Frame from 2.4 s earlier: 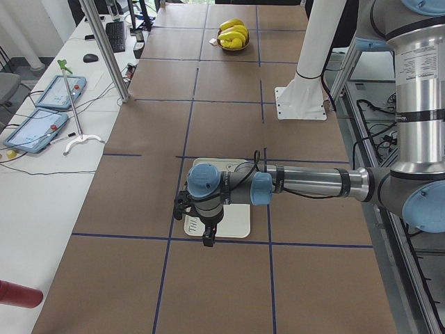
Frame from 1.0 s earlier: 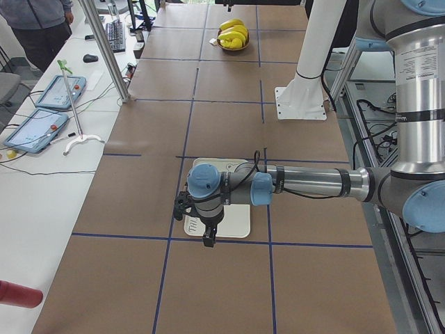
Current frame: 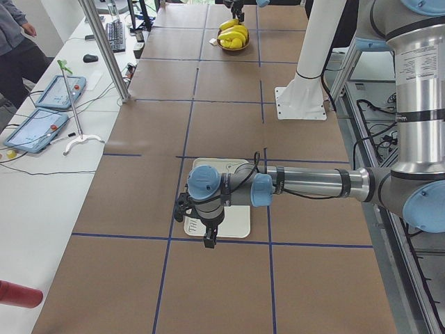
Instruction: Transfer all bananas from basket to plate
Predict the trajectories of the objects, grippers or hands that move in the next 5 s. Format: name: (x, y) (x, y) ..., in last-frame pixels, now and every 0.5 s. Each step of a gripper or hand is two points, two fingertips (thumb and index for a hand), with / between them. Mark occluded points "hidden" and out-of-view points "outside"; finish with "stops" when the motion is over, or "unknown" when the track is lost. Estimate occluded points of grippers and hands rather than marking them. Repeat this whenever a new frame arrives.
long yellow banana: (232, 24) (231, 23) (230, 22) (223, 12) (216, 5) (214, 13) (216, 32) (218, 45) hidden hidden hidden
bystander's hand: (31, 30)/(35, 36) (24, 31)/(28, 37) (18, 33)/(20, 39) (14, 32)/(16, 38) (11, 30)/(13, 35) (12, 40)/(15, 46) (16, 62)/(19, 68) (20, 78)/(23, 83) (26, 77)/(29, 82) (31, 76)/(35, 80) (36, 73)/(40, 77)
robot's left gripper: (213, 243)/(218, 218) (213, 243)/(219, 218) (213, 243)/(219, 218) (212, 237)/(218, 213) (196, 221)/(205, 198) (182, 193)/(189, 171) (185, 151)/(190, 132) (191, 114)/(194, 96) (197, 93)/(196, 75) (202, 83)/(201, 65) (206, 78)/(203, 60)
robot's right gripper: (239, 27)/(234, 22) (238, 29)/(235, 25) (236, 25)/(234, 23) (231, 17)/(229, 15) (221, 11)/(220, 9) (217, 23)/(216, 21) (220, 43)/(220, 41) (229, 60)/(228, 58) (226, 73)/(226, 72) (225, 78)/(224, 76) (226, 80)/(226, 79)

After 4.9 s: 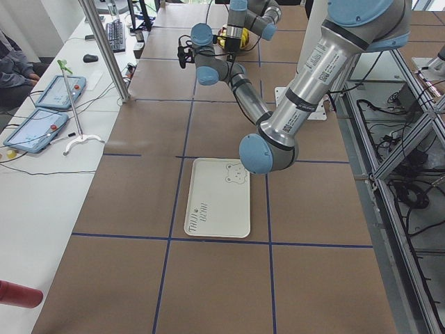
long yellow banana: hidden hidden hidden hidden hidden hidden (205, 112) (201, 148) (202, 171) (206, 190) (210, 209)
bystander's hand: (35, 75)/(40, 79) (39, 64)/(42, 69) outside outside outside outside (16, 53)/(22, 58) outside outside outside outside
robot's left gripper: (205, 78)/(202, 61) (208, 77)/(205, 62) (208, 75)/(206, 64) (208, 74)/(207, 68) (208, 76)/(207, 69) (204, 85)/(203, 78) (188, 108)/(185, 102) (183, 148)/(181, 141) (199, 193)/(196, 186) (203, 211)/(200, 204) (199, 219)/(196, 212)
robot's right gripper: (226, 80)/(226, 78) (226, 80)/(226, 79) (226, 80)/(226, 79) (226, 80)/(226, 79) (226, 78)/(226, 75) (227, 75)/(227, 73) (229, 69)/(229, 67) (222, 64)/(224, 58) (219, 54)/(220, 47) stops

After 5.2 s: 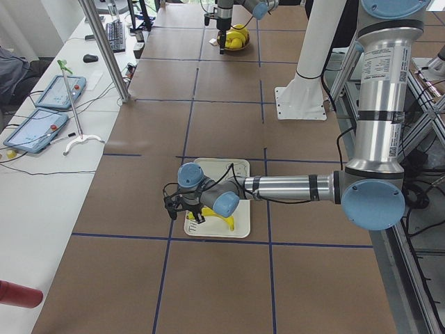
robot's left gripper: (197, 221)/(195, 214) (195, 222)/(189, 204) (187, 191)/(185, 171) (187, 178)/(186, 158) (187, 177)/(187, 157) stops
robot's right gripper: (221, 54)/(221, 47) (221, 54)/(221, 47) (225, 46)/(224, 39) (231, 34)/(228, 26) (237, 27)/(233, 19) (240, 27)/(236, 21) (241, 29)/(237, 24) (241, 30)/(238, 25) stops

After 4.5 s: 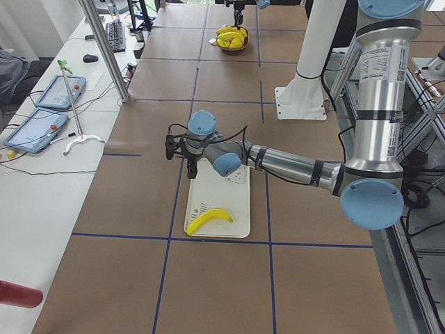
curved yellow banana: (234, 31) (234, 31) (234, 31) (234, 30) (235, 30) (235, 28) (234, 27) (234, 25) (232, 21) (229, 16) (223, 13)
robot's right gripper: (238, 31)/(236, 27) (238, 31)/(236, 28) (239, 31)/(237, 28) (241, 31)/(240, 28) (243, 33)/(242, 30) (242, 33)/(242, 31) (241, 30)/(241, 29) (237, 24)/(237, 23) (235, 18)/(235, 16) (231, 10)/(231, 9) (228, 3)/(228, 2)

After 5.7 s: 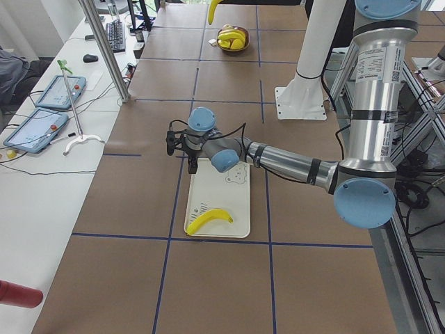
curved yellow banana: (213, 8) (208, 15) (204, 24) (204, 36) (204, 48) (205, 56) (206, 59) (207, 60) (208, 61) (204, 71) (197, 86)
robot's left gripper: (190, 171)/(190, 152) (188, 148)/(186, 130) (195, 121)/(189, 104) (201, 92)/(188, 79) (203, 81)/(188, 70) (206, 69)/(191, 60) (207, 68)/(192, 59) (211, 69)/(196, 61) (209, 68)/(200, 64) (207, 68)/(200, 64) (203, 78)/(196, 75)
robot's right gripper: outside (208, 8)/(209, 8) (201, 26)/(202, 26) (201, 38)/(202, 38) (204, 44)/(205, 45) (208, 48)/(209, 49) (210, 49)/(211, 50) (211, 49)/(211, 50) (211, 49)/(211, 50) (212, 47)/(212, 49) (213, 46)/(214, 49)

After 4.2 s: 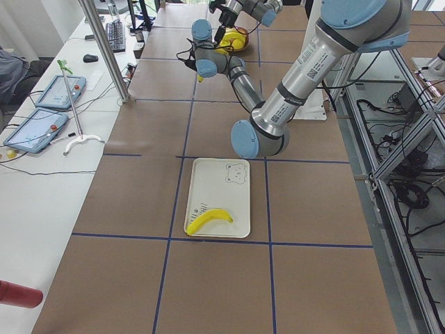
curved yellow banana: (208, 61) (201, 76) (195, 92) (190, 108) (188, 129) (190, 151) (195, 173) (200, 194) (203, 194) stops
robot's left gripper: (208, 68)/(201, 64) (206, 69)/(200, 65) (200, 87)/(193, 84) (188, 113)/(181, 108) (186, 138)/(180, 132) (195, 170)/(190, 164) (198, 195)/(193, 189) (198, 201)/(193, 194) (202, 200)/(194, 189) (205, 182)/(198, 165) (202, 144)/(198, 125)
robot's right gripper: (211, 50)/(211, 51) (212, 46)/(213, 49) (213, 45)/(214, 47) (210, 43)/(212, 41) (215, 39)/(217, 33) (219, 36)/(218, 28) (221, 33)/(219, 25) (221, 33)/(219, 25) (221, 32)/(220, 24) (224, 31)/(222, 23) (229, 30)/(227, 23)

